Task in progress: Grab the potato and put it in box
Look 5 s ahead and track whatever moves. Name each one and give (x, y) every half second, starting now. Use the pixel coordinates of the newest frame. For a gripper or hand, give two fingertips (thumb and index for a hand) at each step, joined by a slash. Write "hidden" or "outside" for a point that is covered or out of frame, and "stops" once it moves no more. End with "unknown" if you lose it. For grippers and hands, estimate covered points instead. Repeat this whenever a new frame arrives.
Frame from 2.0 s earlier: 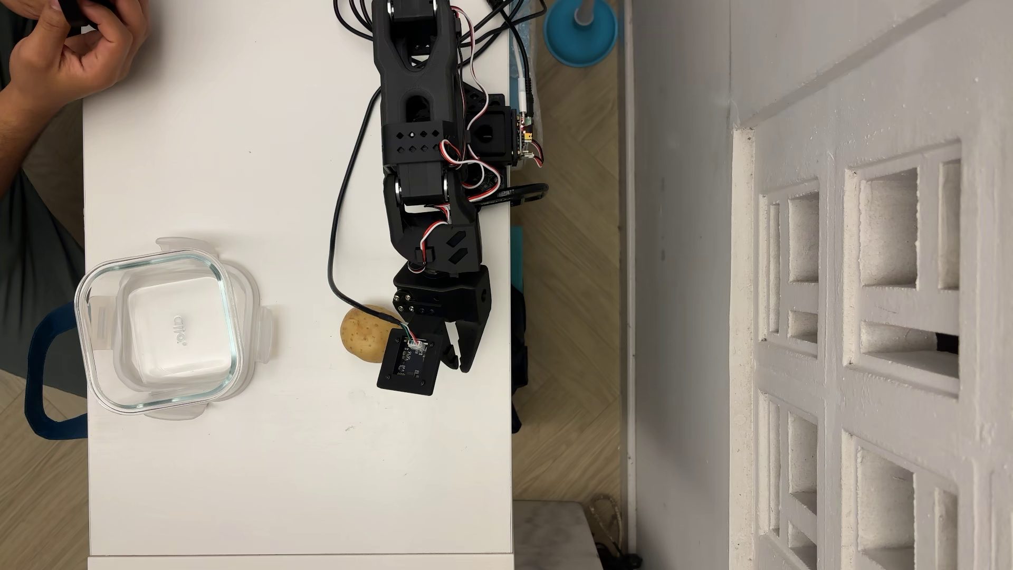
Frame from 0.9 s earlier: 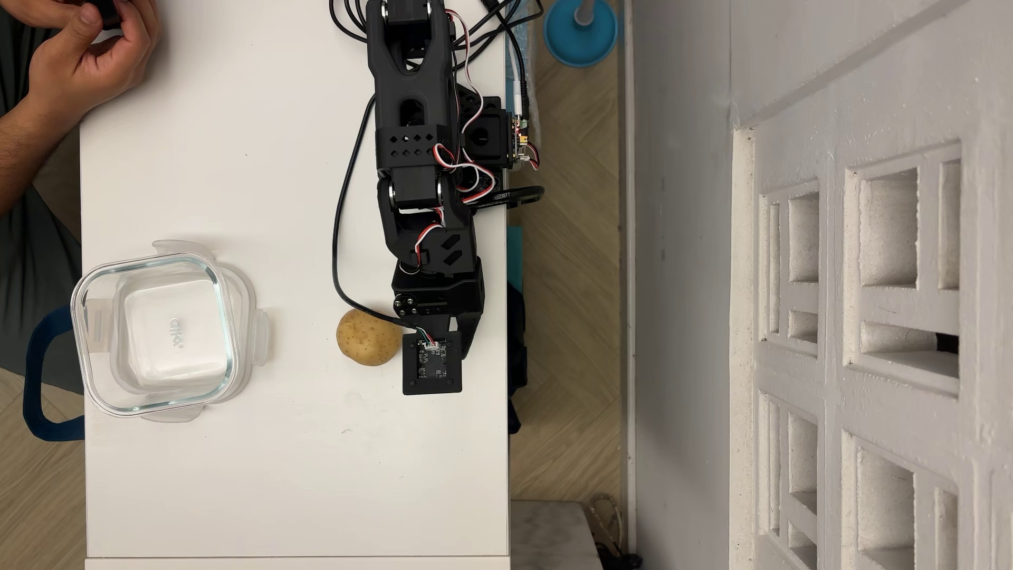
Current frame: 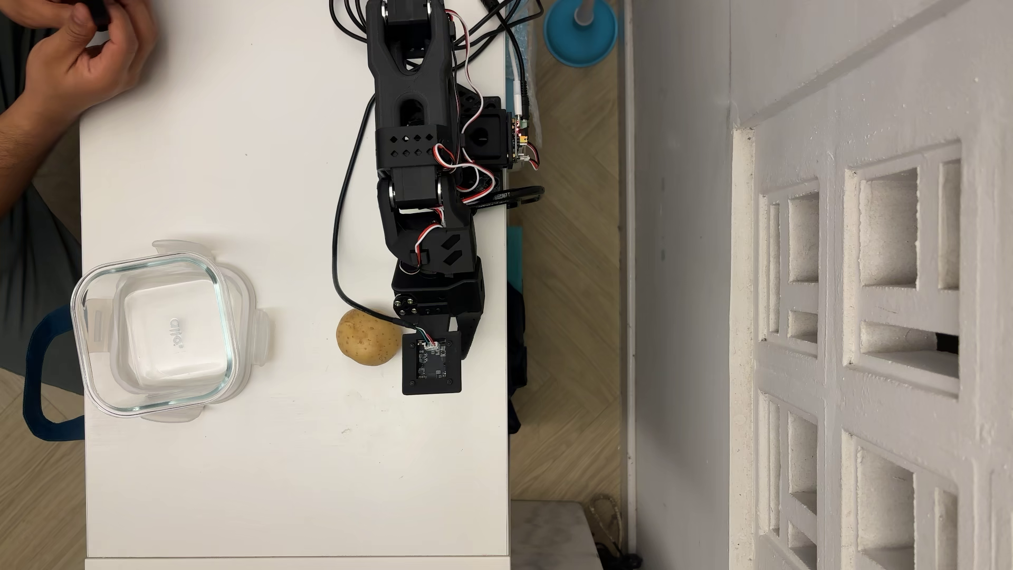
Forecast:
black robot gripper: (453, 361)/(464, 361) (445, 380)/(462, 382) (290, 336)/(378, 380) (266, 309)/(362, 372) (283, 285)/(377, 359) (291, 286)/(386, 359) (299, 288)/(395, 358) (302, 290)/(401, 358) (302, 294)/(404, 359) (302, 297)/(408, 359) (306, 304)/(411, 364)
human hand on the right: (84, 11)/(112, 3) (16, 5)/(48, 5) outside outside outside outside (3, 44)/(21, 19) (3, 46)/(21, 18) (4, 48)/(21, 17) (5, 50)/(22, 16) (3, 58)/(21, 32)

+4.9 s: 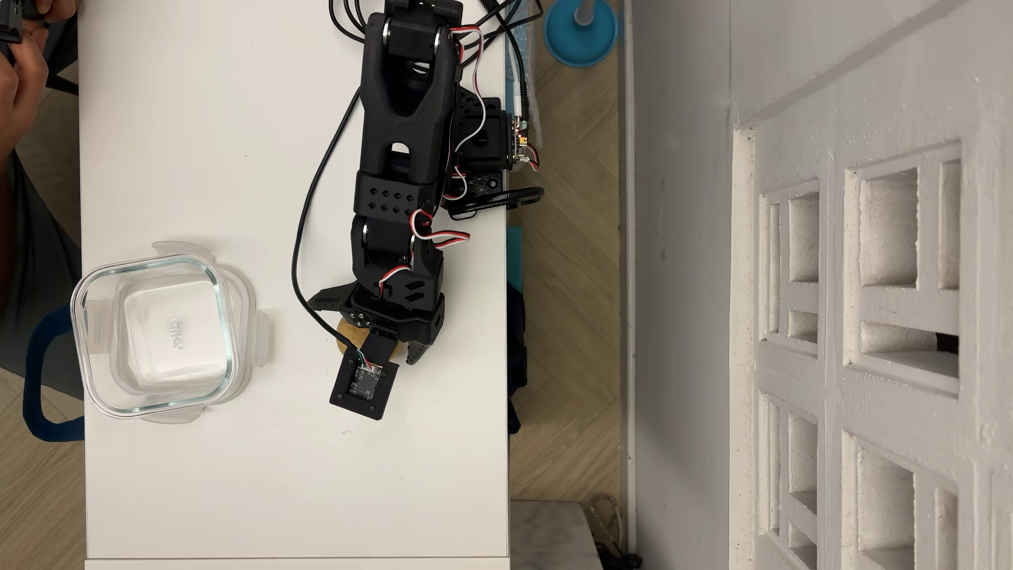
yellow-brown potato: (370, 334) (370, 334) (370, 334) (370, 334) (371, 335) (366, 341) (329, 360) (282, 370) (221, 364) (159, 359) (147, 342)
black robot gripper: (306, 304)/(410, 364) (310, 304)/(413, 364) (290, 295)/(416, 358) (303, 305)/(417, 358) (323, 322)/(413, 358) (335, 334)/(397, 364) (302, 343)/(358, 388) (259, 346)/(306, 400) (201, 340)/(237, 396) (143, 334)/(167, 392) (131, 318)/(156, 377)

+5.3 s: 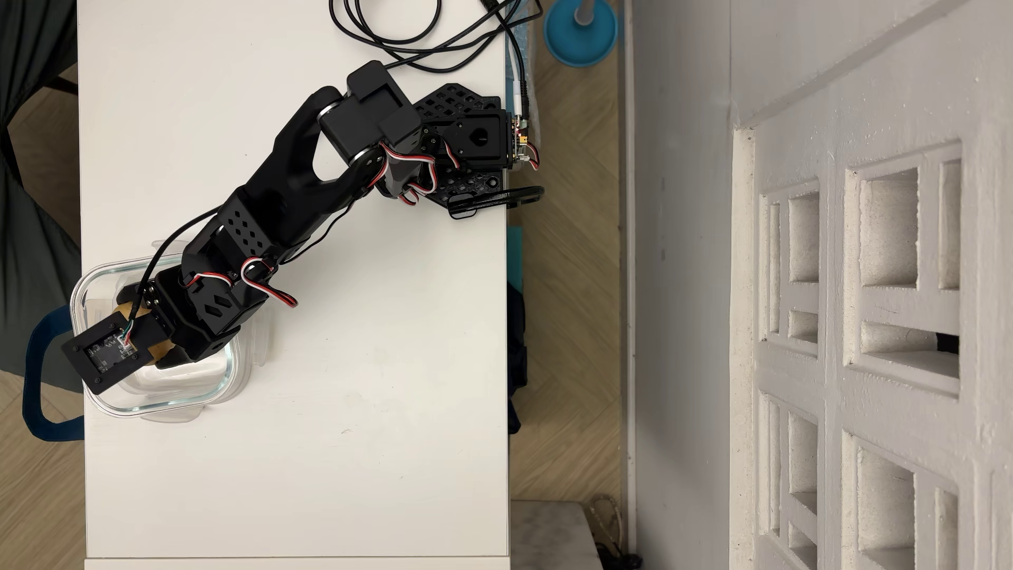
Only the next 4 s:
black robot gripper: (131, 307)/(158, 367) (130, 303)/(167, 363) (121, 289)/(162, 363) (129, 319)/(158, 377) (147, 418)/(155, 432) (251, 407)/(262, 418) (355, 396)/(369, 404) (400, 367)/(412, 374) (416, 356)/(426, 362)
human hand on the right: outside outside outside outside outside outside (6, 19)/(35, 5) (28, 10)/(60, 3) (48, 14)/(70, 3)

